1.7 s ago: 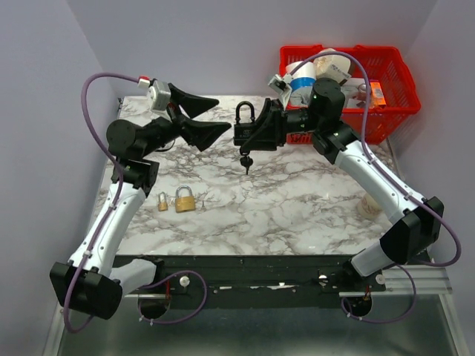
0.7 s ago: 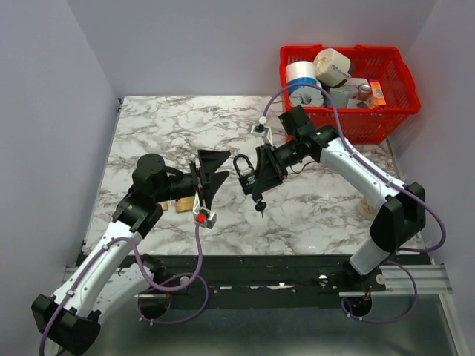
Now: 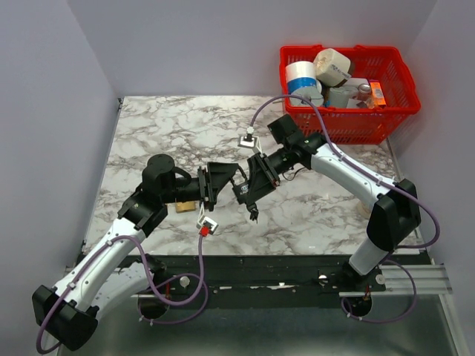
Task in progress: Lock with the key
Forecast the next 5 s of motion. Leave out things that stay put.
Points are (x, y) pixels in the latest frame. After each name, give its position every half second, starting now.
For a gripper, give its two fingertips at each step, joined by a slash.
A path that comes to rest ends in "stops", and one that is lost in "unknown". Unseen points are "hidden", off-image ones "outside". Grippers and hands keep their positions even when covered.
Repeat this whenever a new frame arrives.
black padlock: (241, 186) (238, 188) (236, 186) (239, 171) (244, 170) (247, 169) (248, 168) (245, 171) stops
bunch of black-headed keys: (253, 212) (248, 215) (245, 212) (256, 187) (261, 184) (263, 183) (264, 183) (267, 183) (270, 183) stops
robot's left gripper: (239, 168)/(237, 173) (240, 178)/(240, 178) (236, 177)/(236, 177) (233, 164)/(233, 164) (235, 166)/(235, 166) (235, 165)/(235, 165) (235, 164)/(235, 165) (229, 158)/(228, 185) (229, 162)/(231, 178) (238, 174)/(238, 175) (236, 171)/(236, 174)
robot's right gripper: (246, 202)/(244, 202) (245, 202)/(243, 203) (256, 160)/(253, 152) (266, 170)/(264, 149) (245, 180)/(244, 163) (241, 179)/(243, 167) (242, 178)/(244, 172) (247, 181)/(248, 175) (251, 186)/(250, 178) (250, 185)/(248, 177) (251, 181)/(249, 172)

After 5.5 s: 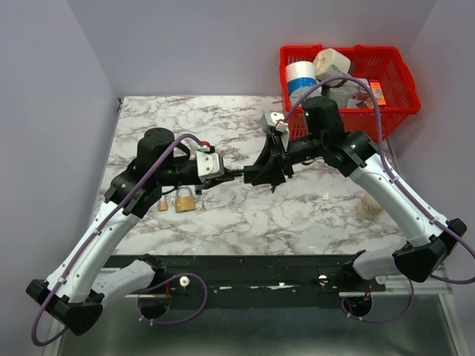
black padlock: (246, 173) (247, 168) (248, 164) (249, 161) (249, 160) (248, 163) (249, 165) (249, 164) (249, 164) (250, 162) (250, 159)
robot's left gripper: (236, 176)/(236, 177) (235, 172)/(235, 173) (236, 169)/(236, 171) (239, 167)/(239, 168) (240, 168)/(240, 169) (234, 162)/(236, 170) (233, 164)/(234, 172) (234, 165)/(235, 173) (236, 169)/(236, 169) (237, 168)/(237, 168) (239, 167)/(239, 167)

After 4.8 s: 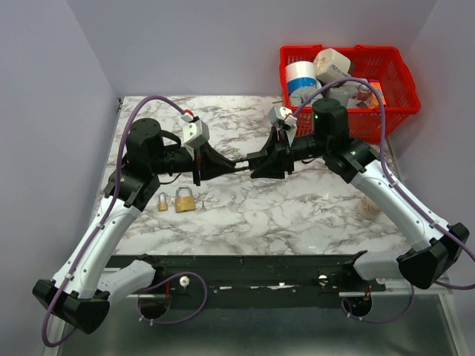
black padlock: (250, 161) (250, 157) (250, 155) (249, 158) (242, 161) (240, 152) (240, 158) (240, 161) (239, 161) (237, 146) (233, 125)
robot's left gripper: (238, 168)/(238, 168) (243, 164)/(243, 164) (247, 161)/(247, 161) (244, 167)/(244, 167) (237, 152)/(240, 160) (230, 146)/(234, 158) (231, 161)/(231, 161) (229, 163)/(229, 163) (229, 163)/(229, 163) (211, 133)/(221, 135) (219, 122)/(225, 118)
robot's right gripper: (250, 175)/(248, 165) (248, 172)/(246, 163) (246, 169)/(244, 159) (249, 174)/(247, 164) (242, 172)/(242, 163) (238, 165)/(239, 155) (240, 172)/(239, 162) (243, 179)/(241, 163) (242, 174)/(241, 164) (239, 158)/(242, 149) (231, 137)/(236, 129)

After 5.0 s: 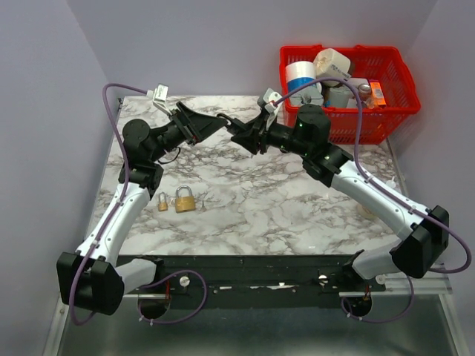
black padlock: (233, 125) (231, 127) (230, 127) (229, 123) (229, 119) (228, 119) (226, 119) (222, 119) (220, 120) stops
bunch of black-headed keys: hidden (241, 151) (242, 148) (243, 144) (243, 143) (243, 144) (242, 143) (239, 140) stops
robot's left gripper: (219, 122)/(225, 118) (228, 123)/(234, 116) (232, 122)/(235, 117) (230, 122)/(235, 115) (230, 122)/(234, 115) (229, 123)/(234, 114) (230, 122)/(234, 115) (222, 120)/(226, 114) (221, 121)/(224, 116) stops
robot's right gripper: (231, 137)/(236, 129) (225, 134)/(231, 126) (224, 132)/(230, 124) (225, 129)/(231, 122) (226, 126)/(233, 119) (226, 126)/(232, 119) (224, 128)/(231, 121) (227, 139)/(241, 121) (237, 142)/(245, 128) (232, 137)/(236, 130) (233, 134)/(233, 134)

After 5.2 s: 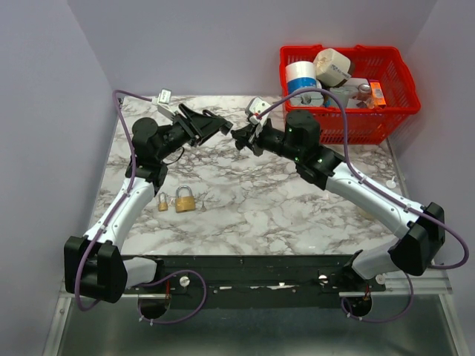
black padlock: (218, 122) (208, 118) (207, 160) (207, 199) (217, 199) (219, 200) stops
bunch of black-headed keys: (239, 141) (245, 156) (252, 165) (257, 173) (259, 179) (261, 182) (263, 183) (261, 189) (254, 209) (246, 217) (239, 210)
robot's left gripper: (220, 124)/(224, 118) (208, 115)/(212, 107) (201, 187)/(212, 181) (202, 202)/(216, 200) (209, 205)/(223, 203) (214, 204)/(228, 203) (213, 204)/(230, 203) (212, 191)/(235, 187) (193, 160)/(214, 151) (186, 176)/(206, 167) (182, 175)/(202, 164)
robot's right gripper: (233, 134)/(233, 134) (243, 151)/(243, 151) (253, 163)/(253, 163) (255, 169)/(255, 169) (258, 174)/(258, 174) (260, 175)/(260, 175) (260, 176)/(260, 176) (260, 180)/(260, 180) (253, 209)/(253, 209) (243, 213)/(243, 213) (237, 204)/(237, 204)

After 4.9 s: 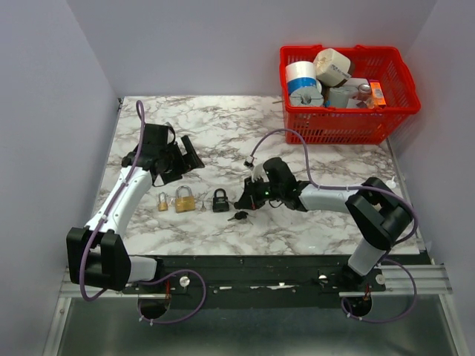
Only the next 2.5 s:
bunch of black-headed keys: (239, 212) (240, 204) (242, 202) stops
robot's left gripper: (183, 175)/(203, 165) (182, 176)/(201, 165) (183, 174)/(202, 163) (183, 173)/(202, 162) (170, 140)/(191, 134) (183, 146)/(206, 152)
robot's right gripper: (236, 206)/(236, 206) (238, 197)/(238, 197) (241, 196)/(241, 195) (237, 198)/(246, 194) (239, 170)/(253, 159) (296, 156)/(317, 147)

